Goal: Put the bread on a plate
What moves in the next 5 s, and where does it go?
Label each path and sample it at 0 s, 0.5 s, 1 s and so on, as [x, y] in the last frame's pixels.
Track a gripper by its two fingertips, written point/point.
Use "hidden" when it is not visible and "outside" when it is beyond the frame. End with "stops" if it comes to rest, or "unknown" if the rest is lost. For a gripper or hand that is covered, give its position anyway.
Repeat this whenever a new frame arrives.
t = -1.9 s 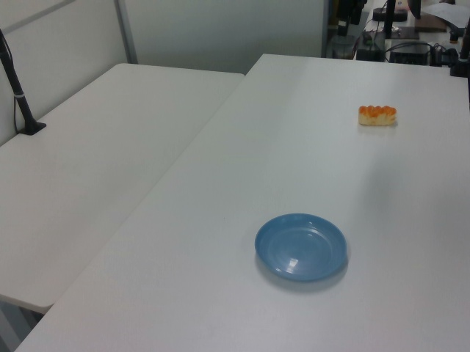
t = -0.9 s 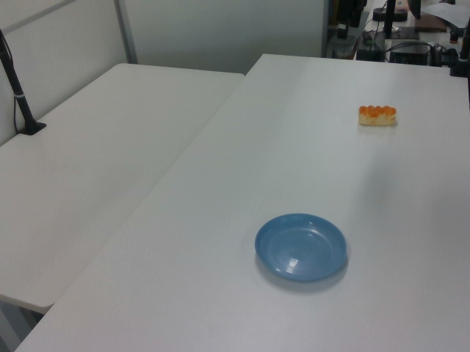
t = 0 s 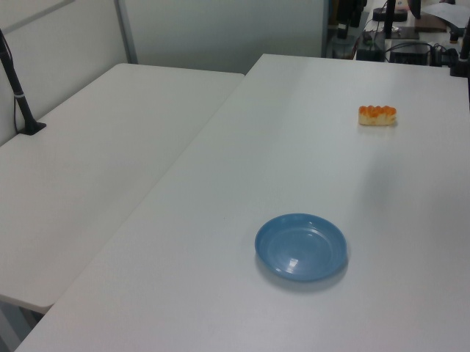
bread roll with orange top: [377, 116] [377, 116] [377, 116] [377, 116] [377, 116] [377, 116] [377, 116] [377, 115] [377, 114] [370, 107] [342, 102]
gripper: [353, 29]/[341, 40] [353, 29]/[341, 40] [353, 30]/[341, 41] [360, 37]/[350, 49] [364, 60]/[359, 74] [373, 79]/[370, 95] [376, 95]/[373, 111] [378, 103]/[373, 119] [377, 112]/[374, 122] [370, 107]/[367, 115] [342, 100]/[337, 108]

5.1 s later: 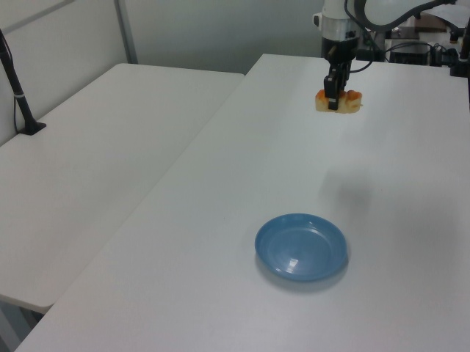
bread roll with orange top: [339, 101] [328, 149] [316, 190] [299, 224] [300, 240] [295, 248] stops
gripper: [339, 101]/[334, 110] [329, 142]/[322, 151] [318, 187]/[309, 197] [301, 220]/[291, 230] [302, 234]/[291, 245] [306, 225]/[284, 246] [302, 153]/[275, 170] [348, 68]/[332, 85] [365, 16]/[354, 29] [352, 20]/[339, 31] [349, 37]/[341, 51]

